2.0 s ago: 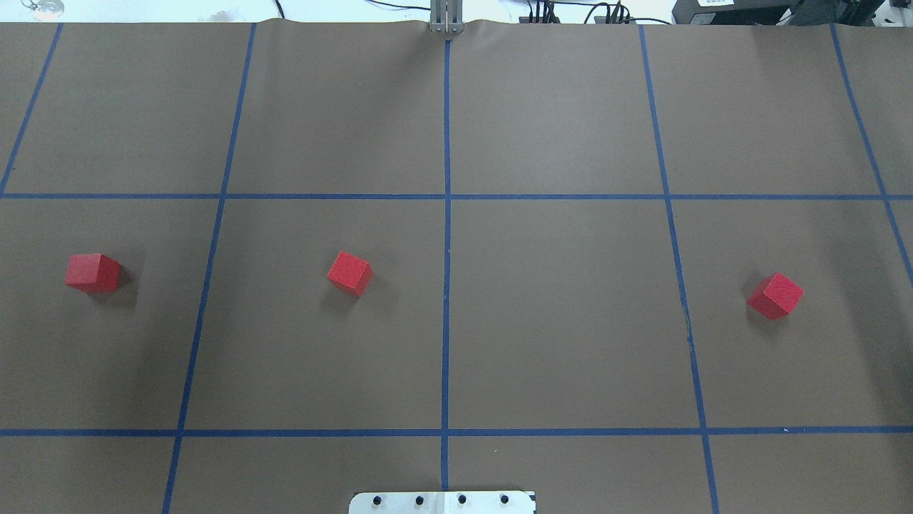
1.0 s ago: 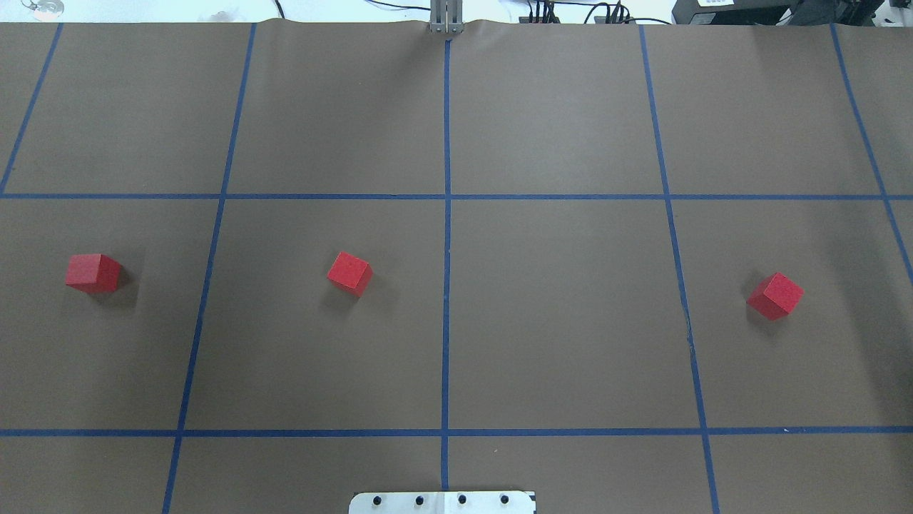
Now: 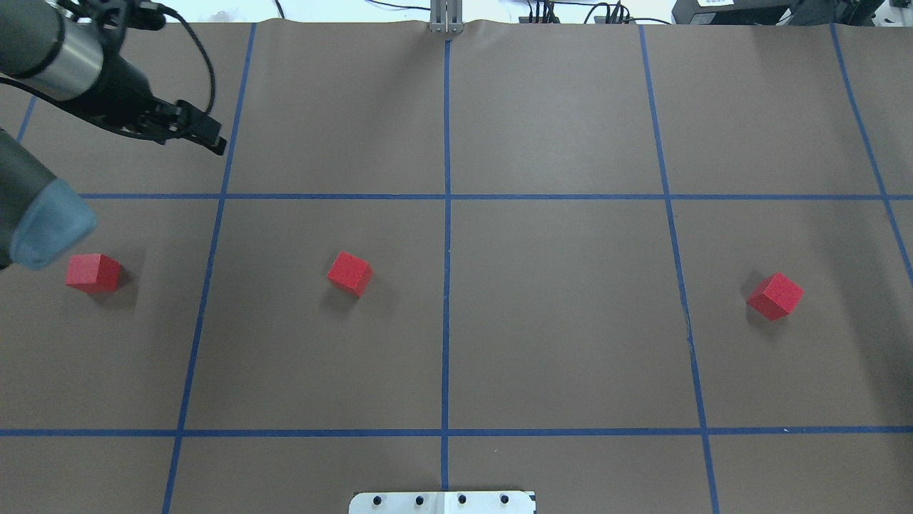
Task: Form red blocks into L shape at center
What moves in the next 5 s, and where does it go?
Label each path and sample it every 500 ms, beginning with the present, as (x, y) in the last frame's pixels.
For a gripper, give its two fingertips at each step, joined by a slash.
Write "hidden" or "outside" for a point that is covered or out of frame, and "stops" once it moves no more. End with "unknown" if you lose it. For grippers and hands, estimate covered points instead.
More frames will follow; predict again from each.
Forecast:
red block: (349, 273) (349, 273) (349, 273) (349, 273) (349, 273) (353, 274) (359, 274) (391, 255) (439, 222) (439, 211) (442, 204)
robot's left gripper: (171, 141)/(224, 151) (294, 220)/(349, 231) (317, 246)/(370, 260) (322, 252)/(372, 265) (326, 262)/(376, 275) (328, 270)/(376, 284) (336, 274)/(370, 282) (369, 258)/(400, 259) (425, 223)/(456, 222) (422, 208)/(451, 206) (430, 204)/(459, 202)

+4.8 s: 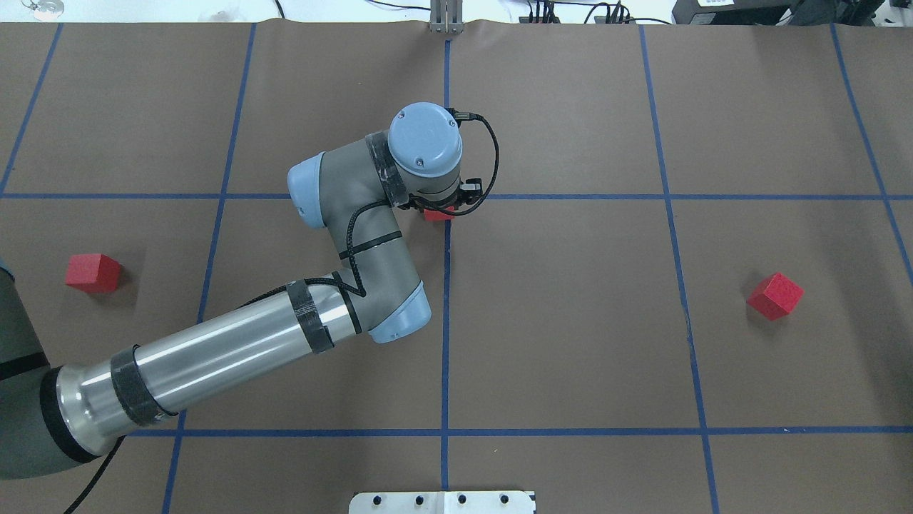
robot's left gripper: (424, 205)/(453, 204) (435, 202)/(465, 200) (426, 199)/(473, 198) (421, 156)/(474, 152) (374, 118)/(428, 109) (275, 101)/(330, 91) (238, 108)/(294, 102) (234, 111)/(289, 106) (232, 115)/(287, 110) stops
robot's right gripper: outside outside outside outside (888, 214)/outside (799, 258)/(831, 231) (771, 290)/(801, 259) (770, 307)/(800, 276) (770, 319)/(799, 288) (777, 326)/(806, 296) (773, 316)/(790, 298)

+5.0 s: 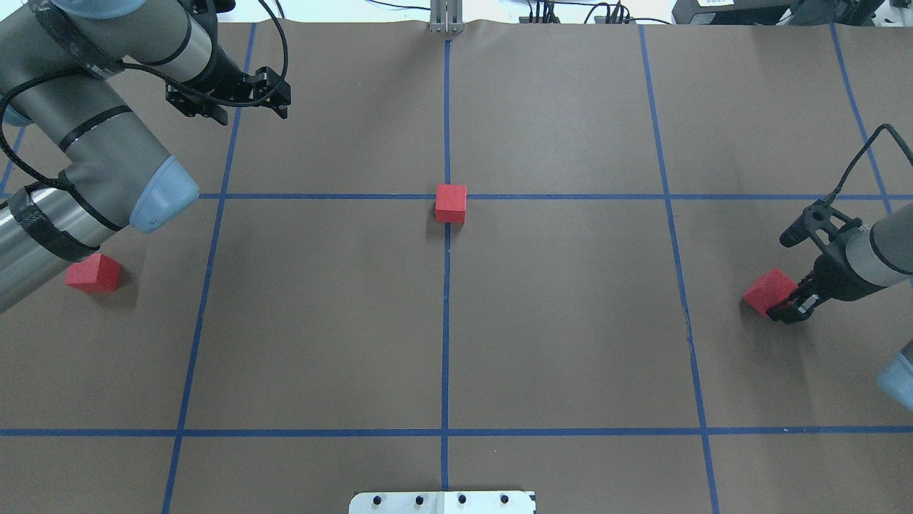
red block: (770, 293) (754, 279) (651, 264) (546, 253) (480, 256) (450, 254) (453, 249) (452, 243) (450, 236) (449, 228) (450, 227)
robot's left gripper: (228, 119)/(283, 114) (227, 119)/(282, 113) (212, 122)/(266, 119) (166, 101)/(221, 101) (151, 96)/(206, 97) stops
robot's right gripper: (773, 316)/(790, 298) (759, 306)/(777, 288) (657, 268)/(683, 259) (520, 268)/(553, 266) (439, 272)/(472, 273) (433, 269)/(465, 271) (437, 265)/(468, 266) (438, 257)/(468, 258) (436, 251)/(466, 252) (439, 242)/(469, 243) (441, 239)/(471, 240)

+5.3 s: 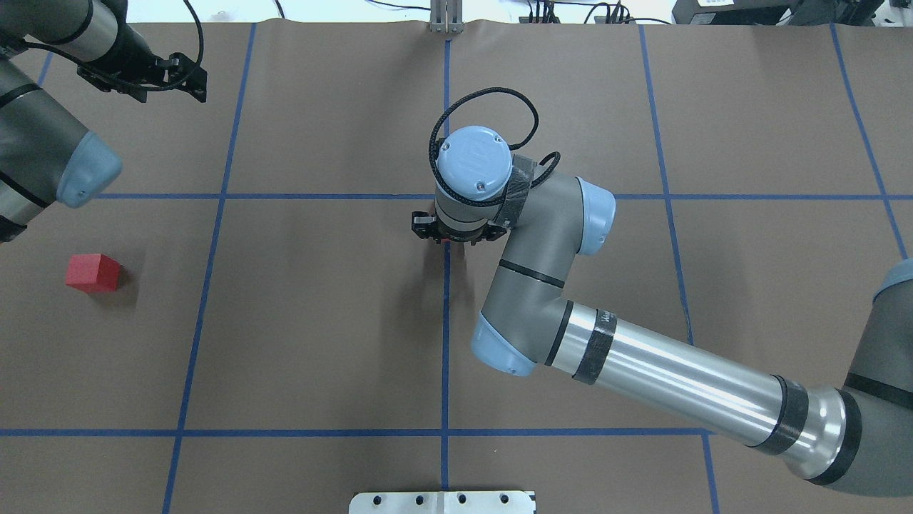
robot's left gripper: (147, 97)/(202, 97) (145, 96)/(201, 96) (144, 95)/(199, 96) (142, 95)/(198, 95) (142, 94)/(197, 94) (142, 93)/(197, 93) (139, 94)/(194, 94) (84, 152)/(140, 150) (13, 210)/(71, 207) (44, 245)/(99, 239) (57, 258)/(112, 252)
robot's right gripper: (441, 239)/(471, 240) (442, 238)/(472, 238) (440, 237)/(469, 237) (440, 236)/(469, 236) (439, 236)/(469, 236) (428, 233)/(478, 233) (422, 206)/(474, 209) (447, 161)/(502, 169) (503, 141)/(557, 146) (519, 144)/(573, 147) (521, 145)/(575, 148)

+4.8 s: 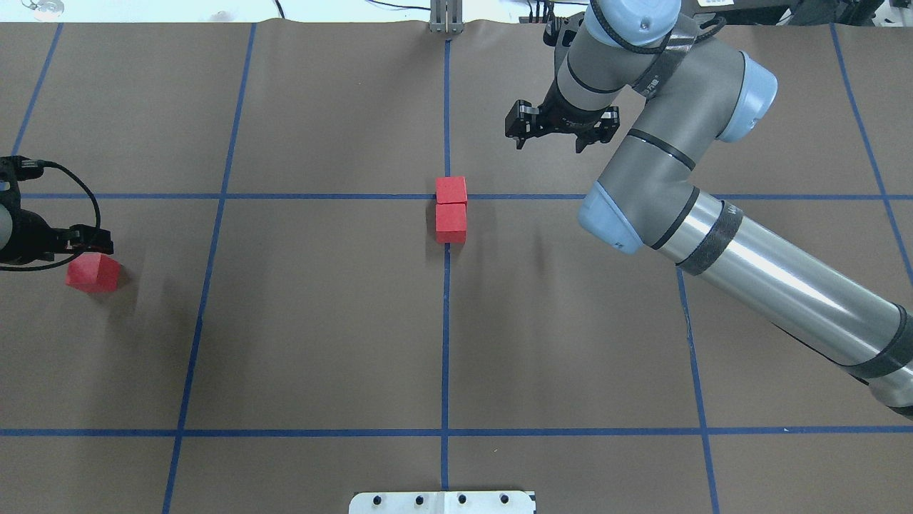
red block: (93, 273) (93, 273) (90, 274) (97, 262) (150, 215) (270, 145) (323, 128) (353, 133) (380, 141) (400, 149) (402, 153)
robot's left gripper: (53, 254)/(109, 248) (64, 260)/(119, 255) (76, 259)/(120, 257) (76, 257)/(109, 257) (135, 203)/(169, 195) (249, 144)/(275, 125) (301, 129)/(318, 106) (348, 159)/(356, 133) (368, 178)/(374, 151) (376, 179)/(379, 152) (380, 185)/(379, 158)
robot's right gripper: (521, 145)/(575, 148) (521, 145)/(575, 148) (521, 145)/(575, 148) (519, 143)/(574, 147) (529, 135)/(583, 138) (585, 123)/(639, 121) (622, 129)/(675, 124) (650, 139)/(700, 134) stops

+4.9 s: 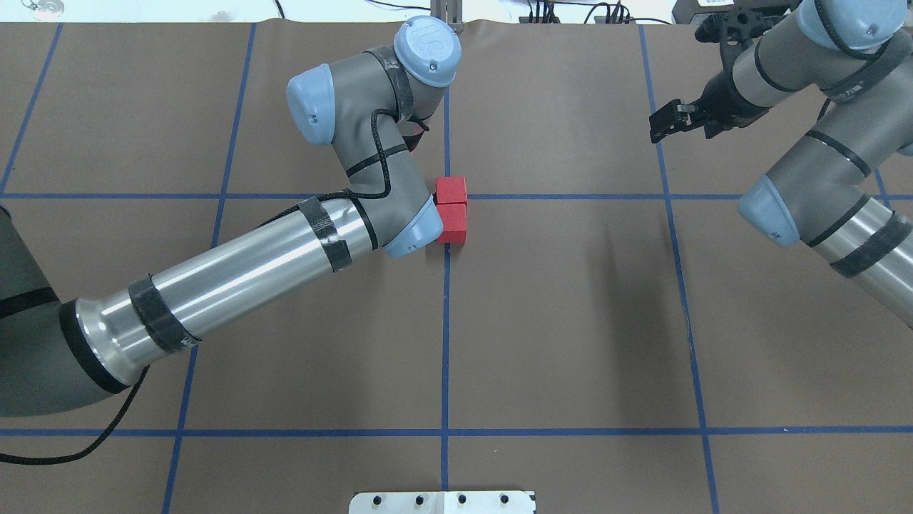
robot's left gripper: (379, 183)/(379, 156) (387, 195)/(385, 167) (395, 207)/(392, 180) (397, 212)/(395, 184) (400, 212)/(397, 185) (403, 216)/(401, 189) (404, 217)/(401, 190) (404, 217)/(402, 190) (407, 219)/(404, 186) (409, 225)/(406, 179) (416, 221)/(412, 175)

